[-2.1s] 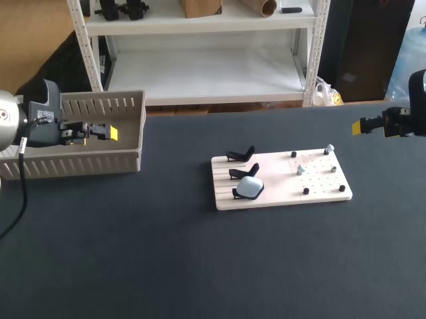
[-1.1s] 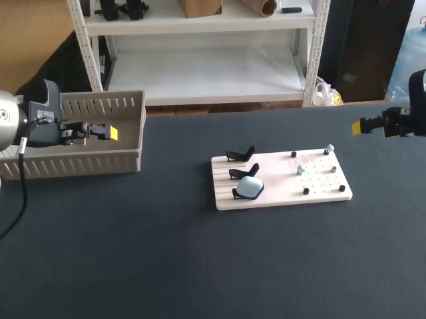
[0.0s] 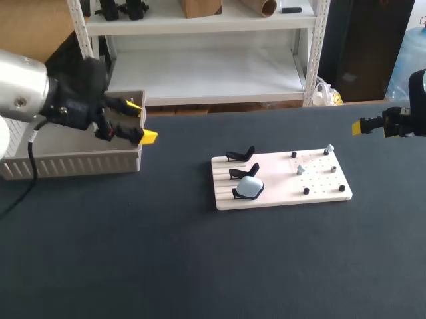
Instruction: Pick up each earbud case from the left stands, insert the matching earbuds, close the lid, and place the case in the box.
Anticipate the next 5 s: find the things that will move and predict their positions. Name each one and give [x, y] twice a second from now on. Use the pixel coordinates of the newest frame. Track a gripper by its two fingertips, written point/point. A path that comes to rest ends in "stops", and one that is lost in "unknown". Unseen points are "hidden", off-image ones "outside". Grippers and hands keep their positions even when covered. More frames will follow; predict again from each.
robot's left gripper: [141, 113]/[154, 136] [166, 129]/[168, 158] [196, 149]/[196, 178] [214, 163]/[213, 183] [223, 169]/[223, 187] [229, 179]/[228, 196] [234, 182]/[234, 197] [239, 182]/[240, 195] [244, 182]/[244, 195] stops

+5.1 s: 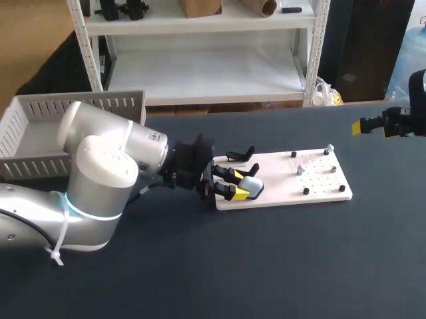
light blue earbud case: [250, 187] [250, 185] [245, 164] [245, 156] [246, 156] [252, 158] stops
robot's left gripper: [246, 184]/[247, 194] [245, 184]/[246, 191] [242, 162]/[242, 170] [242, 154]/[242, 163] [242, 154]/[242, 163] [250, 156]/[250, 164] [252, 152]/[252, 160] [250, 155]/[250, 163] stops
robot's right gripper: [356, 131]/[385, 133] [356, 131]/[385, 133] [356, 131]/[385, 133] [356, 131]/[385, 133] [356, 131]/[385, 133] [355, 132]/[385, 134] [336, 152]/[363, 145] [312, 166]/[340, 153] [290, 176]/[319, 161] [270, 180]/[299, 165] [255, 169]/[285, 156]

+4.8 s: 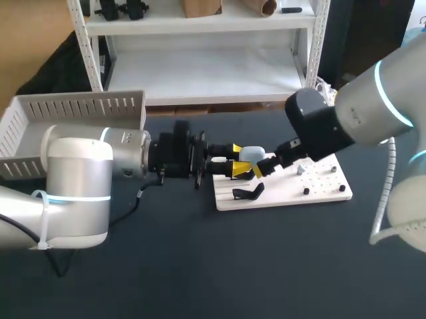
robot's right gripper: [259, 174]/[289, 160] [253, 166]/[282, 154] [256, 163]/[286, 152] [257, 154]/[287, 144] [275, 125]/[306, 113] [325, 135]/[359, 117] [319, 149]/[351, 130] [325, 153]/[346, 140] [325, 153]/[339, 145] [325, 151]/[339, 144] [328, 153]/[339, 148]

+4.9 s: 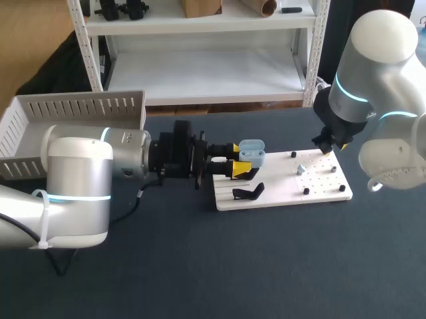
light blue earbud: hidden hidden hidden hidden hidden [334, 136] [322, 133] [315, 132] [304, 139] [291, 140] [285, 140]
robot's right gripper: [328, 153]/[339, 147] [329, 154]/[338, 150] [328, 153]/[338, 148] [331, 152]/[336, 150] [334, 145]/[340, 142] [342, 141]/[348, 138] [320, 143]/[327, 140] [314, 143]/[322, 139] [302, 150]/[311, 149] [290, 146]/[298, 147] [281, 144]/[289, 147]

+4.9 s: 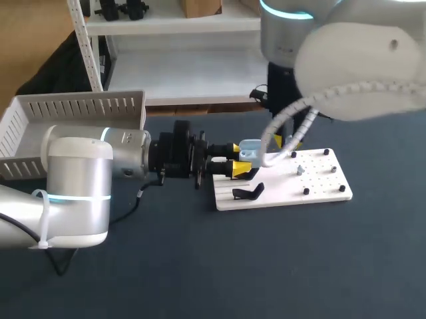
light blue earbud: [288, 140] [272, 141] [263, 143] [259, 144] [256, 146] [254, 149] [255, 151] stops
robot's right gripper: [286, 146]/[294, 148] [271, 142]/[278, 145] [270, 142]/[276, 145] [261, 141]/[267, 144] [260, 145]/[266, 148] [257, 145]/[263, 148] [257, 149]/[263, 152] stops

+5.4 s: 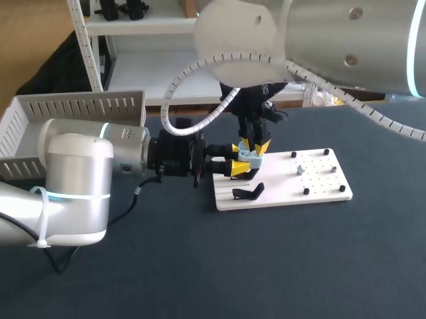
robot's right gripper: [256, 151]/[262, 154] [256, 153]/[261, 156] [251, 151]/[261, 156] [265, 130]/[278, 136] [303, 122]/[320, 129] [316, 132]/[332, 138] [316, 145]/[332, 150] [304, 160]/[321, 165] [299, 165]/[314, 170] [297, 168]/[312, 173] [298, 168]/[308, 171]

